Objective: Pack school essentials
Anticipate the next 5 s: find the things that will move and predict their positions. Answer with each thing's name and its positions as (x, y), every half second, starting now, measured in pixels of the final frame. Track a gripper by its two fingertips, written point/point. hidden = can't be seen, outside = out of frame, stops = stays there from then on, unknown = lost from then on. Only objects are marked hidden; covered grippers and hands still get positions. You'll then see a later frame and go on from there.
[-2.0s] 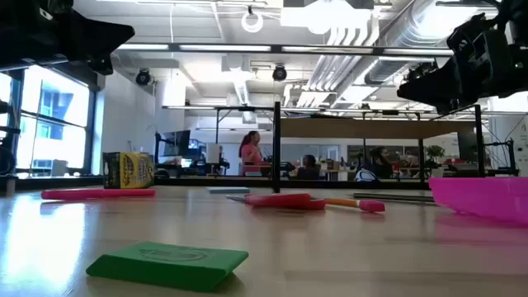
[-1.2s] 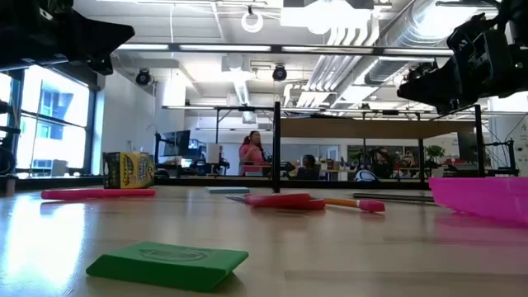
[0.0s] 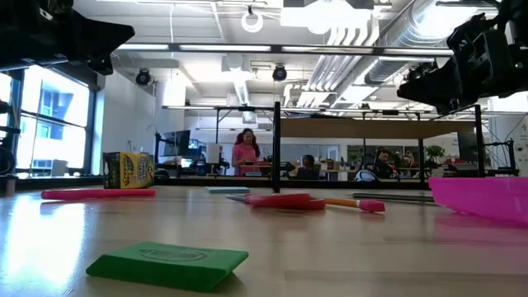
robot's left gripper: (134, 30)/(134, 30) (134, 30)/(134, 30) (134, 30)/(134, 30) (134, 31)/(134, 31) (142, 56)/(142, 56) (144, 74)/(144, 74) (145, 77)/(145, 77) (142, 72)/(142, 72) stops
robot's right gripper: (398, 91)/(396, 95) (398, 91)/(396, 94) (398, 91)/(396, 94) (395, 89)/(394, 94) (390, 47)/(394, 59) (385, 0)/(391, 13) (399, 22)/(409, 34) (417, 70)/(430, 79) (434, 123)/(446, 128) (450, 156)/(463, 159) (452, 188)/(464, 190)

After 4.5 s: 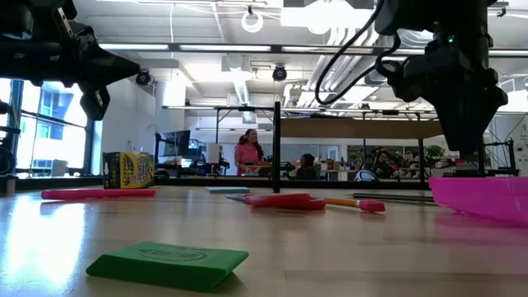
black pencil with red eraser cap: (417, 199) (417, 199) (417, 199) (417, 198) (416, 198) (416, 173) (411, 109) (436, 23) (510, 23) hidden hidden
robot's right gripper: (450, 156)/(463, 159) (452, 188)/(464, 190) (462, 207)/(471, 207) (468, 214)/(472, 213) (472, 214)/(473, 214) (459, 185)/(460, 185) (465, 109)/(465, 110) outside outside outside outside

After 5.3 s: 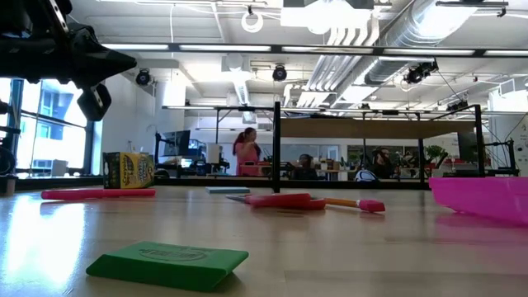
robot's left gripper: (136, 64)/(136, 63) (136, 64)/(136, 63) (139, 72)/(134, 56) (140, 42)/(132, 20) (136, 36)/(130, 15) (113, 87)/(116, 70) (99, 124)/(105, 113) (87, 159)/(95, 155) (80, 184)/(89, 185) (76, 198)/(85, 200) (77, 202)/(81, 203)
robot's right gripper: outside outside outside (458, 34)/(473, 61) (380, 48)/(395, 67) (359, 10)/(370, 28) (355, 2)/(363, 18) (355, 15)/(362, 30) (354, 20)/(360, 34) stops

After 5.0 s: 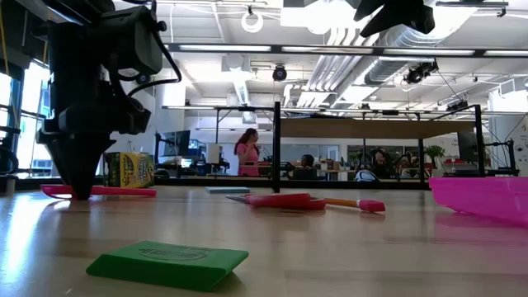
pink pen: (98, 191) (103, 187) (197, 83) hidden hidden hidden hidden hidden hidden hidden hidden
robot's left gripper: (77, 202)/(81, 203) (87, 194)/(88, 194) (186, 94)/(186, 91) (244, 19)/(243, 14) outside outside outside outside (253, 22)/outside (250, 37)/(251, 17) (251, 44)/(254, 26)
robot's right gripper: (355, 23)/(362, 36) (357, 14)/(363, 30) outside outside outside outside outside outside outside outside outside

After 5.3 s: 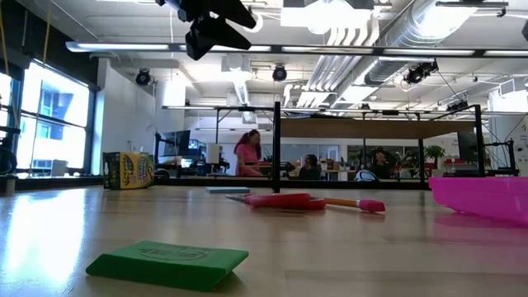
robot's left gripper: (251, 48)/(255, 30) (251, 50)/(256, 34) (251, 50)/(256, 34) (232, 65)/(234, 50) (193, 66)/(190, 53) (143, 73)/(139, 64) (133, 81)/(129, 73) stops
robot's right gripper: outside outside outside outside (376, 4)/(386, 35) outside/(304, 11) (311, 27)/(322, 41) (322, 114)/(339, 121) (343, 161)/(359, 162) (357, 194)/(372, 192) (364, 216)/(376, 214)

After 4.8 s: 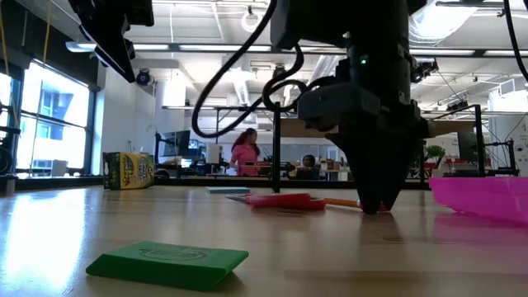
yellow pencil with pink eraser cap: (334, 202) (333, 202) (332, 182) (329, 134) (356, 54) (437, 11) (524, 27) hidden hidden hidden hidden
robot's right gripper: (364, 215)/(378, 213) (370, 216)/(374, 215) (379, 209)/(380, 208) (376, 143)/(377, 144) (422, 58)/(423, 59) outside outside outside outside outside outside

